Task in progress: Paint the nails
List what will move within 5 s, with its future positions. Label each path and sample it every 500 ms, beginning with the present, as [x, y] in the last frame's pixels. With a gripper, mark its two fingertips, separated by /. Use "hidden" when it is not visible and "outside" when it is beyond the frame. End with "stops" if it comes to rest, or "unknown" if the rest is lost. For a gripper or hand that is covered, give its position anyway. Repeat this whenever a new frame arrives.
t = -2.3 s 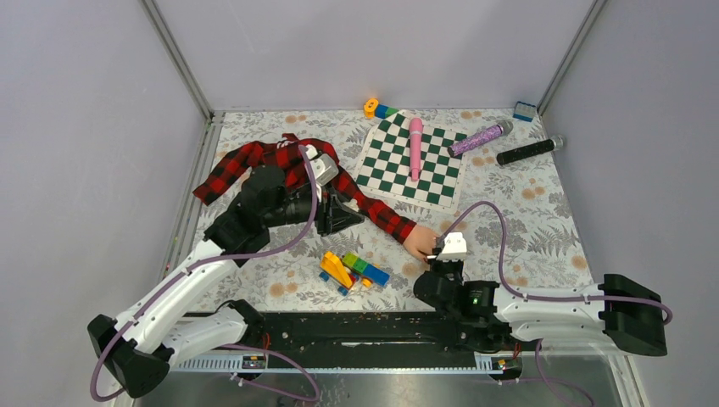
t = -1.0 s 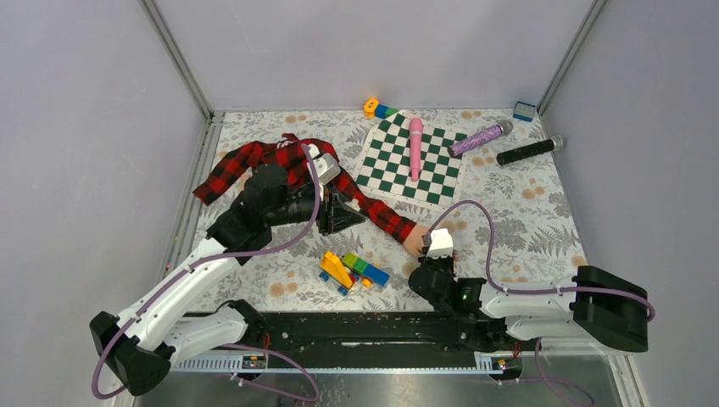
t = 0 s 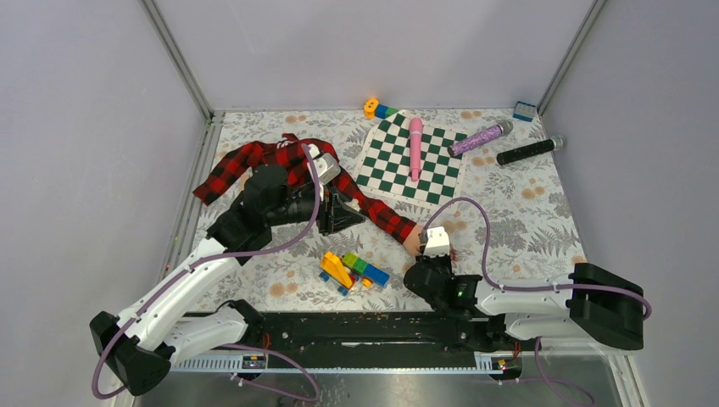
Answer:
small nail polish bottle: [353, 206] [353, 206] [353, 206] [353, 206] [353, 206] [351, 205] [346, 205] [349, 207] [359, 217] [367, 234] [367, 234]
white nail polish brush cap: hidden hidden hidden hidden hidden hidden hidden hidden [412, 200] [386, 208] [386, 211]
robot's left gripper: [363, 212]/[365, 217] [363, 212]/[365, 217] [363, 212]/[365, 217] [363, 212]/[365, 217] [363, 212]/[365, 217] [361, 211]/[364, 216] [357, 210]/[359, 216] [359, 198]/[362, 204] [371, 223]/[371, 229] [378, 242]/[377, 249] [379, 242]/[378, 249]
robot's right gripper: [430, 251]/[434, 251] [431, 252]/[434, 252] [432, 253]/[436, 252] [435, 253]/[438, 253] [437, 253]/[441, 253] [436, 251]/[440, 251] [438, 241]/[441, 241] [434, 207]/[437, 207] [405, 200]/[407, 197] [383, 204]/[384, 201] [383, 210]/[384, 207]

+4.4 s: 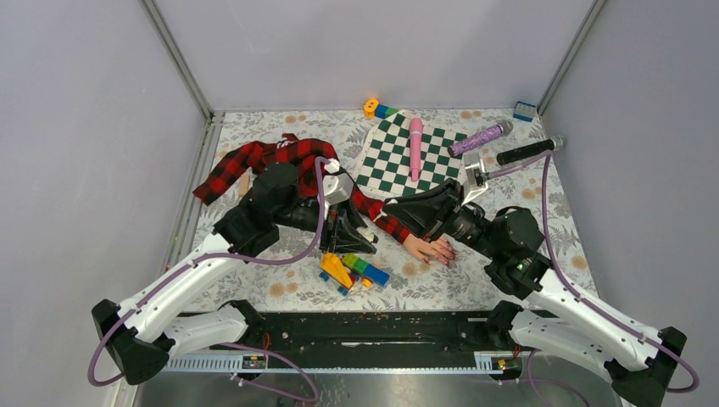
small nail polish bottle: [367, 234] [367, 234] [367, 234] [367, 234] [367, 234] [367, 234] [367, 234] [363, 230] hidden hidden [349, 206]
white nail polish brush cap: [386, 208] [386, 211] [385, 214] [383, 214] [382, 214] [379, 216] [376, 218] [369, 218] hidden hidden [353, 196]
robot's left gripper: [378, 242]/[377, 249] [379, 242]/[378, 249] [379, 242]/[378, 249] [379, 242]/[378, 249] [379, 242]/[378, 249] [379, 242]/[378, 249] [379, 241]/[378, 248] [375, 239]/[375, 246] [363, 219]/[366, 224] [342, 215]/[347, 219] [349, 208]/[354, 212]
robot's right gripper: [384, 203]/[385, 200] [383, 209]/[384, 207] [381, 210]/[382, 207] [379, 211]/[380, 208] [378, 213]/[379, 210] [376, 214]/[376, 211] [370, 218]/[371, 216] [361, 224]/[362, 221] [352, 206]/[355, 204] [337, 201]/[340, 201] [344, 201]/[363, 197]

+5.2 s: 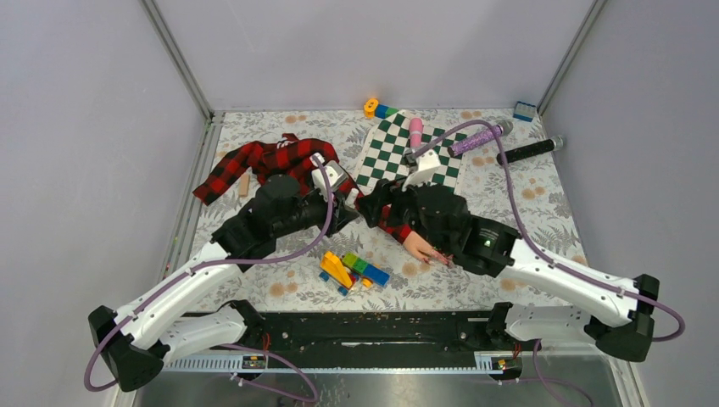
small nail polish bottle: [349, 206] [356, 216] [362, 227] [367, 235] [362, 230] [354, 218] hidden hidden [364, 218] [365, 233] [362, 236]
white nail polish brush cap: [353, 196] [360, 206] [366, 217] [370, 223] [364, 216] [355, 206] hidden hidden [367, 208] [366, 223] [362, 224]
robot's left gripper: [355, 208]/[359, 213] [377, 228]/[378, 234] [380, 245]/[378, 251] [381, 245]/[378, 251] [376, 239]/[375, 244] [356, 217]/[359, 221] [337, 218]/[341, 222] [348, 216]/[352, 221] [372, 221]/[374, 227] [379, 245]/[376, 251] [376, 246]/[373, 252]
robot's right gripper: [359, 197]/[385, 190] [382, 207]/[399, 183] [368, 232]/[364, 208] [363, 233]/[360, 219] [355, 221]/[356, 218] [337, 201]/[340, 200] [327, 205]/[331, 204] [335, 205]/[357, 200] [374, 197]/[396, 183] [373, 237]/[368, 204] [365, 237]/[356, 211]

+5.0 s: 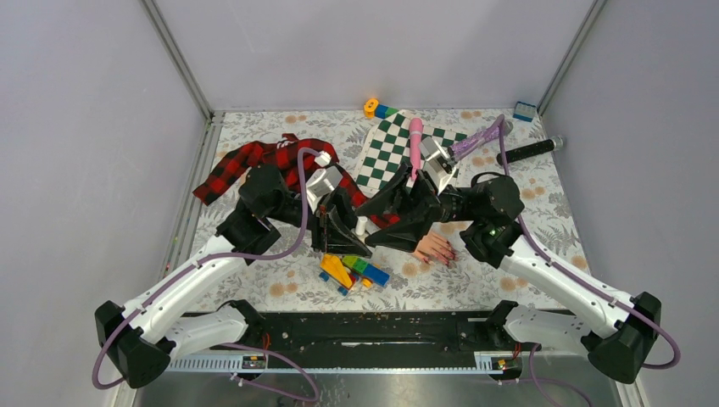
small nail polish bottle: [362, 236] [364, 238] [365, 236] [356, 222] [348, 211] hidden [338, 196] [360, 207] [370, 225] [371, 230] [370, 232]
white nail polish brush cap: [362, 224] [363, 224] [364, 221] hidden hidden hidden [339, 187] [361, 197] [371, 214] stops
robot's left gripper: [376, 246]/[373, 253] [376, 247]/[373, 253] [376, 244]/[374, 250] [372, 227]/[373, 233] [347, 212]/[351, 216] [335, 209]/[340, 213] [344, 198]/[349, 202] [373, 210]/[375, 216] [385, 238]/[382, 244] stops
robot's right gripper: [365, 237]/[355, 210] [356, 232]/[350, 214] [353, 227]/[352, 222] [351, 214]/[352, 210] [333, 200]/[336, 199] [325, 197]/[329, 197] [339, 186]/[357, 182] [380, 180]/[393, 165] [384, 209]/[376, 184] [373, 221]/[364, 204] [364, 220]/[360, 214]

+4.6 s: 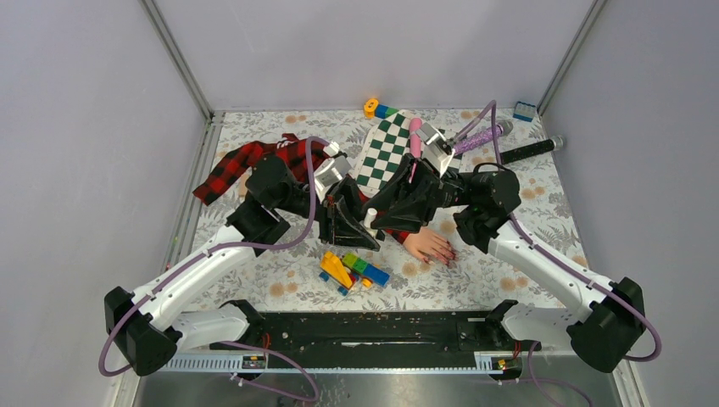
small nail polish bottle: [371, 230] [369, 233] [364, 229] [352, 217] [340, 205] [345, 205] [359, 213] [367, 228] [366, 233] [366, 234] [362, 229]
white nail polish brush cap: [371, 217] [369, 218] [367, 219] hidden hidden hidden [360, 204] [367, 217] [365, 221] [363, 221] [358, 216]
robot's left gripper: [384, 240]/[381, 246] [384, 243]/[381, 249] [379, 237]/[378, 243] [364, 215]/[367, 220] [346, 209]/[351, 212] [354, 204]/[358, 208] [369, 215]/[372, 220] [384, 238]/[382, 245] [382, 242]/[379, 249] [382, 243]/[379, 250] [376, 238]/[374, 244]
robot's right gripper: [370, 223]/[362, 208] [362, 222]/[359, 216] [357, 218]/[356, 212] [344, 200]/[347, 196] [332, 194]/[337, 192] [335, 191]/[349, 186] [362, 165]/[379, 157] [371, 203]/[367, 183] [367, 222]/[357, 206] [357, 225]/[353, 218] [350, 222]/[348, 216]

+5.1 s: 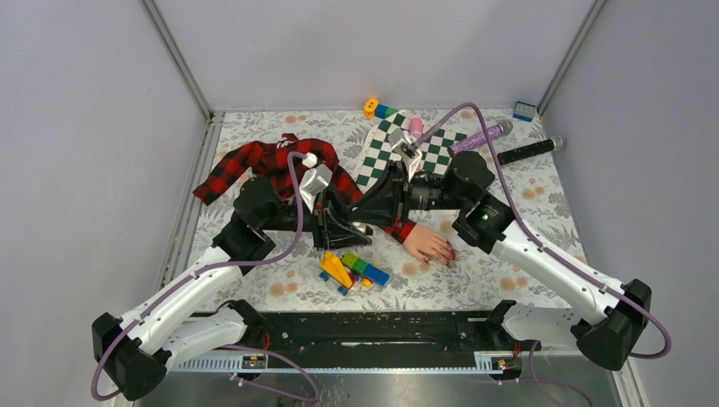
small nail polish bottle: [361, 227] hidden hidden [342, 200] [356, 217] [366, 230] [366, 233] [365, 235] [365, 236] [361, 231] [353, 216]
white nail polish brush cap: [356, 214] hidden hidden [340, 191] [355, 207] [365, 220] [364, 221] [363, 222] [360, 221] [357, 218] hidden
robot's left gripper: [373, 232]/[373, 238] [340, 215]/[345, 218] [330, 214]/[336, 216] [346, 203]/[351, 206] [362, 211]/[366, 215] [381, 239]/[379, 245] [379, 243]/[377, 250] [379, 244]/[377, 250] [378, 244]/[375, 250] [375, 238]/[373, 245] [368, 223]/[368, 229]
robot's right gripper: [346, 217]/[346, 212] [323, 202]/[327, 200] [318, 199]/[322, 199] [332, 186]/[350, 184] [364, 169]/[378, 160] [373, 211]/[366, 187] [362, 225]/[354, 214] [360, 228]/[351, 215] [355, 227]/[346, 215] [351, 221]/[347, 217] [344, 209]/[343, 204]

